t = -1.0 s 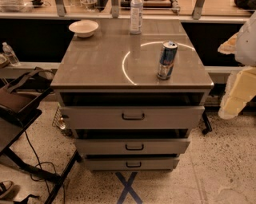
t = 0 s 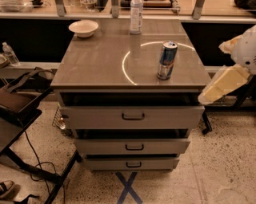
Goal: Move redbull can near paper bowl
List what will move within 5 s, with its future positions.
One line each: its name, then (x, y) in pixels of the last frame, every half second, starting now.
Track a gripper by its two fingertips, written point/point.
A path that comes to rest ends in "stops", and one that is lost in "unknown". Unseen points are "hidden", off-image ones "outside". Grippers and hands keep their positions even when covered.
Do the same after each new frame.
blue and silver Red Bull can: (167, 60) (167, 60) (167, 60) (167, 60) (167, 60) (167, 60) (167, 60) (165, 60) (163, 61) (158, 51) (148, 33)
white robot gripper with yellow fingers: (201, 100)/(221, 47) (199, 94)/(230, 49) (197, 84)/(238, 44) (190, 82)/(231, 46) (169, 75)/(207, 49) (160, 70)/(194, 48) (153, 63)/(176, 44) (156, 58)/(169, 46) (156, 57)/(166, 47) (152, 47)/(161, 38) (141, 29)/(151, 23)

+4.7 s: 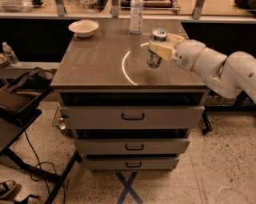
blue and silver Red Bull can: (156, 48) (143, 25) (130, 2) (116, 3) (110, 5) (110, 8) (116, 10) (122, 11) (121, 14) (116, 18) (114, 21)
white robot gripper with yellow fingers: (150, 43)/(160, 35) (137, 22)/(147, 17) (124, 0)/(134, 0) (110, 0)/(119, 0) (104, 0)/(114, 0) (104, 2)/(113, 0) (108, 3)/(118, 0) (114, 5)/(125, 1) (113, 8)/(124, 4) (110, 13)/(120, 9) (108, 15)/(118, 11)

